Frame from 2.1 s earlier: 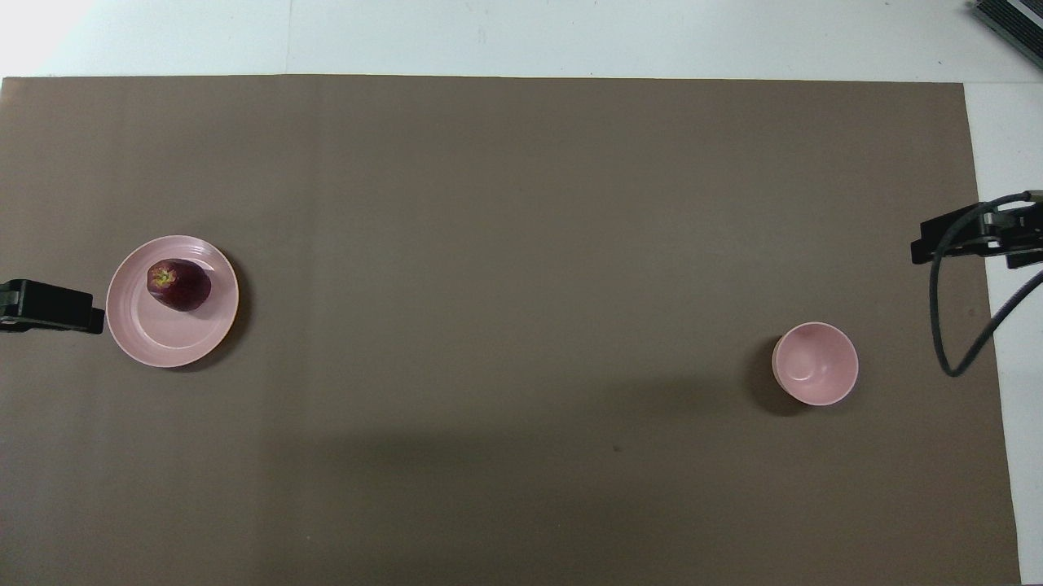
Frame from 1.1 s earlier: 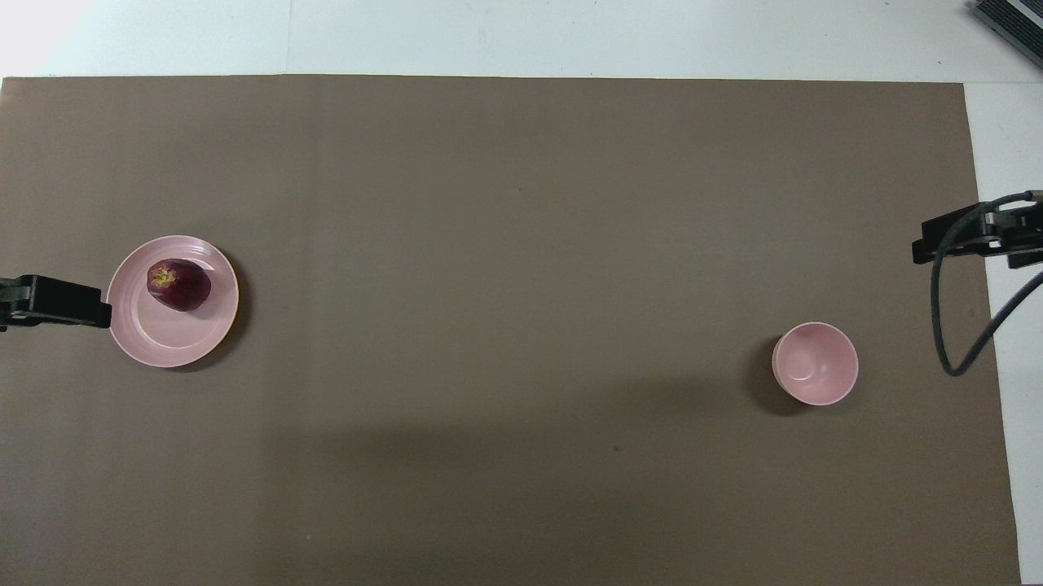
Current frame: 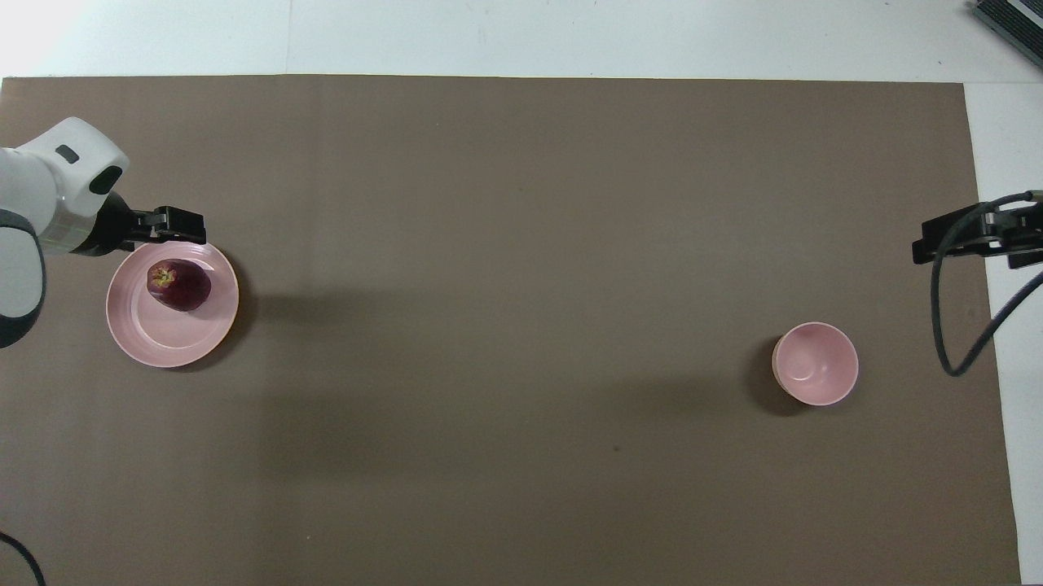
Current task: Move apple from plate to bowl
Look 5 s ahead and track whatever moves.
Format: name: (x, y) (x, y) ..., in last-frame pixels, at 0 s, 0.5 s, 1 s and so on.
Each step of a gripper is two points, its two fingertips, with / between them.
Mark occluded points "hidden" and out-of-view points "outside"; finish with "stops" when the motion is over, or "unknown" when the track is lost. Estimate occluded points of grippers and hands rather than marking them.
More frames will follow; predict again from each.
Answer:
dark red apple: (178, 285) (178, 285) (178, 285) (181, 285) (182, 285) (178, 279) (228, 230) (276, 221) (341, 215) (417, 228) (460, 257)
robot's left gripper: (199, 235)/(131, 242) (203, 248)/(143, 257) (208, 266)/(149, 275) (216, 281)/(159, 290) (205, 288)/(163, 295) (201, 262)/(162, 271) (256, 227)/(223, 244) (296, 217)/(266, 243) (359, 206)/(338, 239) (447, 212)/(428, 247) (476, 252)/(452, 281)
robot's right gripper: (1008, 258)/(919, 253) (993, 256)/(907, 252) (971, 272)/(886, 270) (906, 280)/(830, 278) (826, 293)/(766, 285) (758, 295)/(708, 281) (702, 304)/(659, 259) (658, 313)/(618, 254) (611, 307)/(577, 237) (551, 298)/(528, 222) (513, 295)/(497, 215)

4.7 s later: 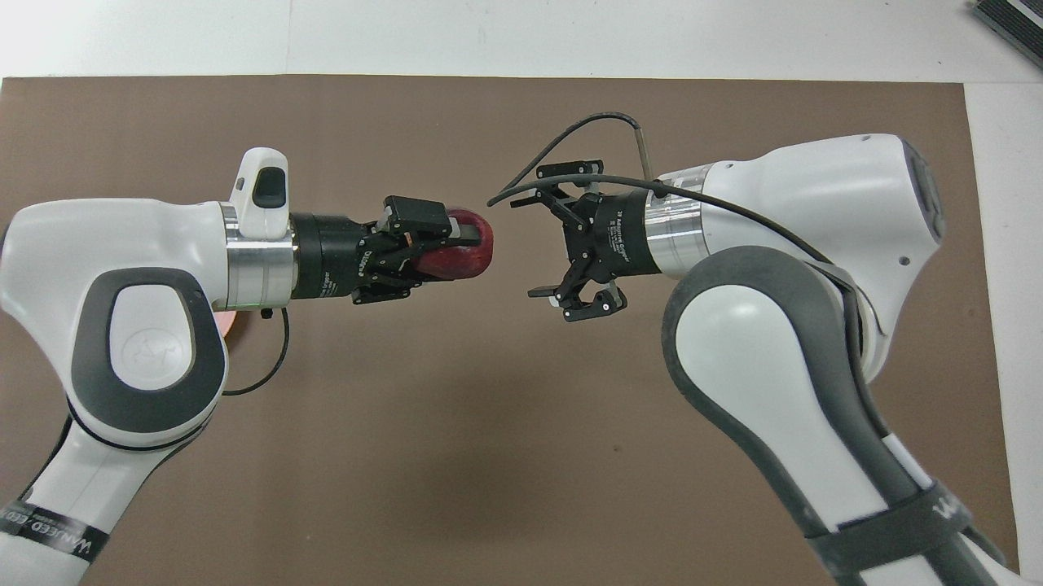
dark red apple: (455, 244) (464, 268) (468, 281) (466, 280) (470, 282) (535, 281) (635, 286) (714, 294) (808, 315) (841, 346) (820, 362)
robot's left gripper: (475, 235)/(453, 267) (488, 270)/(462, 297) (487, 275)/(460, 300) (487, 275)/(460, 300) (487, 271)/(449, 308) (430, 268)/(390, 302) (332, 275)/(271, 297) (270, 285)/(194, 290) (138, 278)/(45, 281) (101, 281)/(0, 284) (104, 275)/(5, 279)
robot's right gripper: (532, 288)/(517, 207) (496, 308)/(477, 230) (482, 310)/(467, 250) (483, 309)/(467, 251) (484, 311)/(468, 252) (563, 308)/(543, 252) (689, 301)/(651, 254) (778, 288)/(726, 262) (875, 315)/(826, 298) (851, 352)/(808, 339) (848, 351)/(801, 339)

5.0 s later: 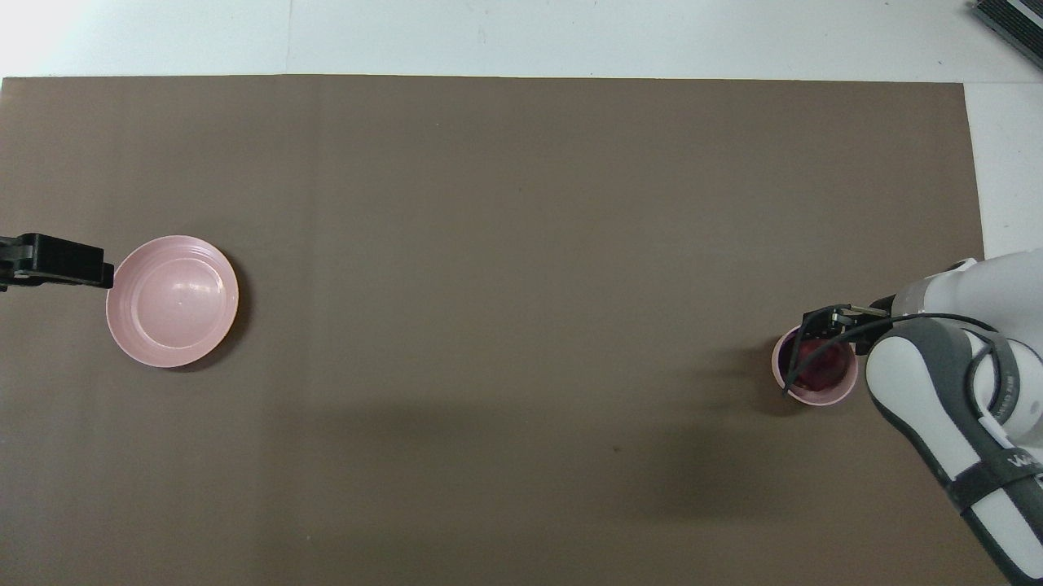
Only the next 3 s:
robot's left gripper: (104, 275)/(5, 279) (95, 276)/outside (62, 283)/outside stops
robot's right gripper: (849, 349)/(801, 337) (903, 299)/(838, 289) (975, 268)/(891, 256) (1027, 276)/(933, 260) (1020, 263)/(928, 254) (1011, 264)/(919, 256) (1010, 264)/(918, 257)

